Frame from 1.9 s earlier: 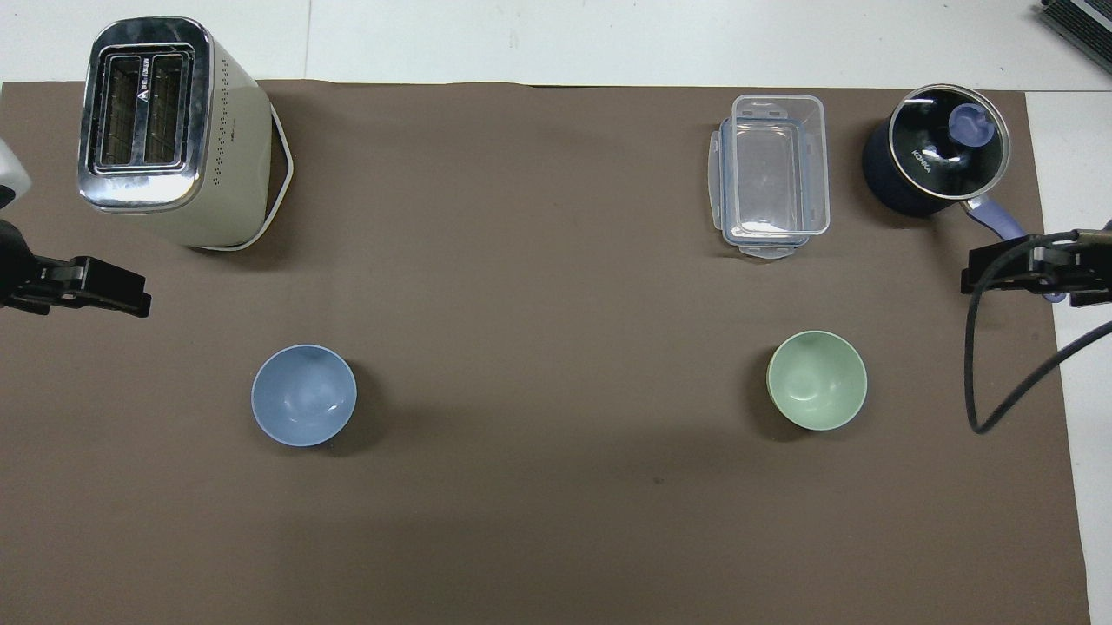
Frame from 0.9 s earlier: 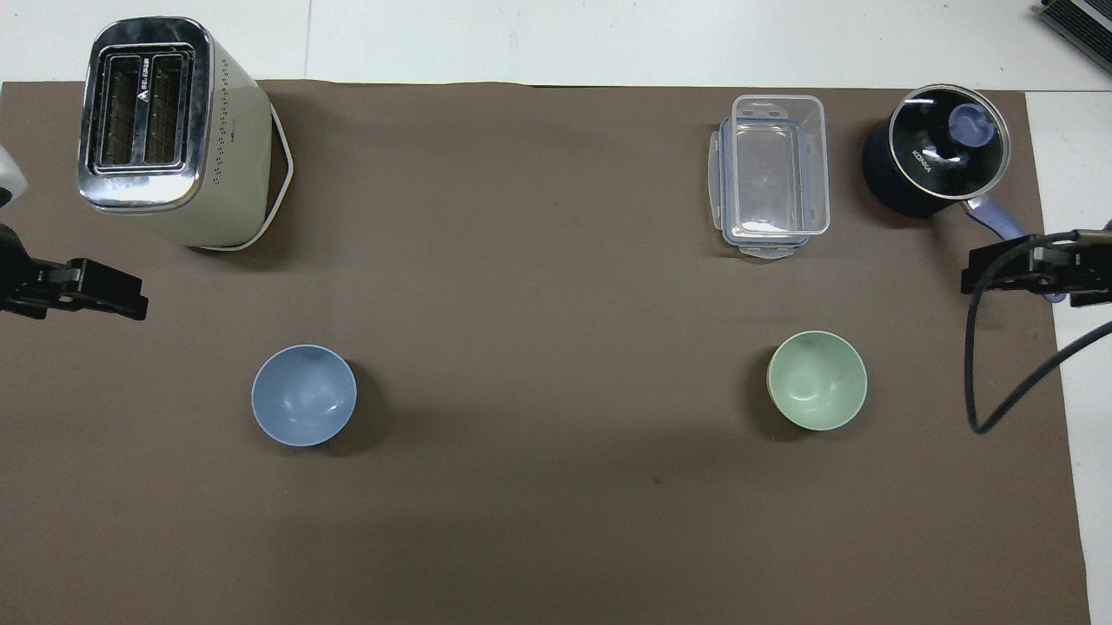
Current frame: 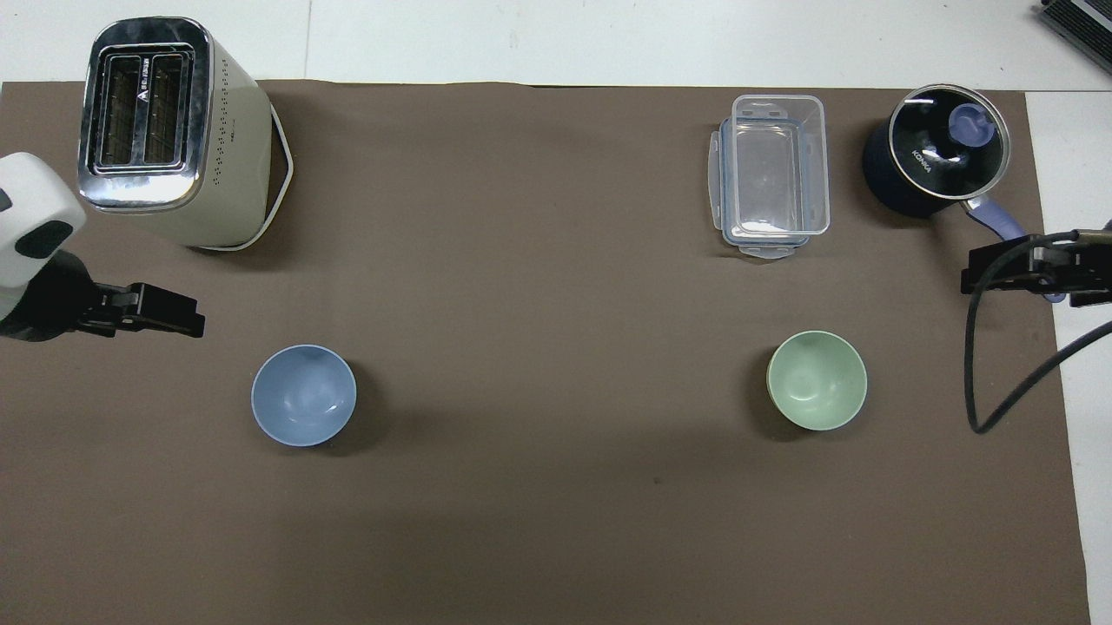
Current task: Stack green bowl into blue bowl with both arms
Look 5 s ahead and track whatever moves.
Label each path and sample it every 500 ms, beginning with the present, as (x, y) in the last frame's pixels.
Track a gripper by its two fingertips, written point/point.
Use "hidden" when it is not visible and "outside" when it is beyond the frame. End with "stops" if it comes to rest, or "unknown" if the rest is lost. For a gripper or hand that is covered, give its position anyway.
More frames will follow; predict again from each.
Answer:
blue bowl: (304, 396) (304, 396) (304, 396) (304, 396) (312, 394) (330, 371) (417, 383) (503, 412) (512, 422) stops
robot's left gripper: (196, 323)/(114, 324) (285, 363)/(214, 360) (282, 383)/(213, 380) (284, 389)/(221, 390) (291, 379)/(254, 387) (286, 372)/(283, 372) (356, 372)/(354, 373) (460, 409)/(457, 409) (477, 412)/(460, 414) (463, 363)/(398, 375) (320, 298)/(248, 312)

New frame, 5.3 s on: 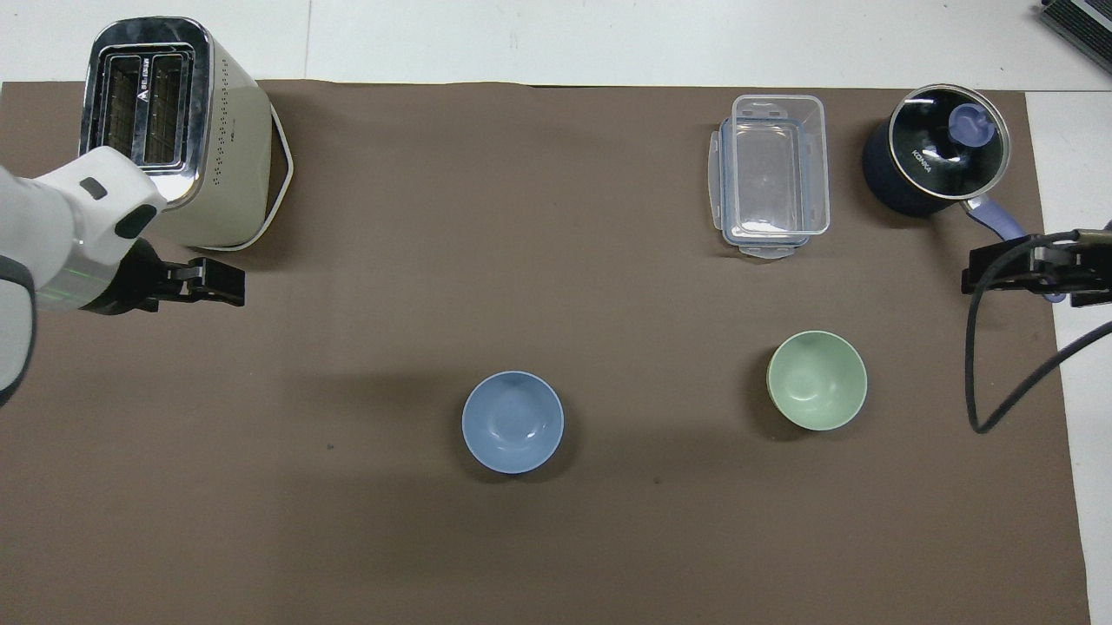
green bowl: (817, 380) (817, 380) (817, 380) (817, 380) (817, 380) (811, 381) (808, 377) (785, 378) (702, 399) (600, 418) (528, 422)
robot's left gripper: (232, 291)/(151, 298) (159, 299)/(61, 298) stops
robot's right gripper: (1075, 292)/(971, 281) (1064, 289)/(965, 278) (987, 297)/(906, 290) (940, 327)/(870, 323) (900, 354)/(837, 358) (867, 364)/(827, 370) (848, 369)/(845, 370) (849, 363)/(846, 364) (754, 377)/(751, 378) (641, 430)/(637, 430) (582, 423)/(578, 423)

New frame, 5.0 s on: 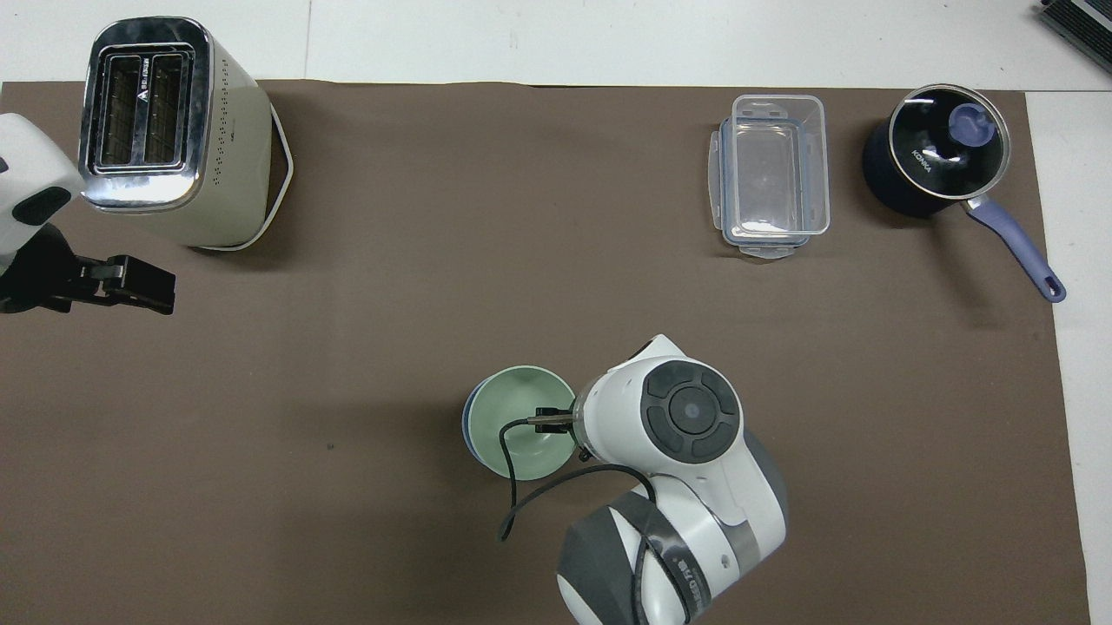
robot's right gripper: (580, 423)/(577, 423) (570, 420)/(567, 419) (561, 433)/(557, 433) (563, 432)/(560, 431) (567, 424)/(560, 424) (601, 403)/(546, 398) (769, 357)/(695, 349) (972, 299)/(880, 296) (1055, 268)/(952, 259) (1091, 279)/(985, 267) (1086, 280)/(981, 268)

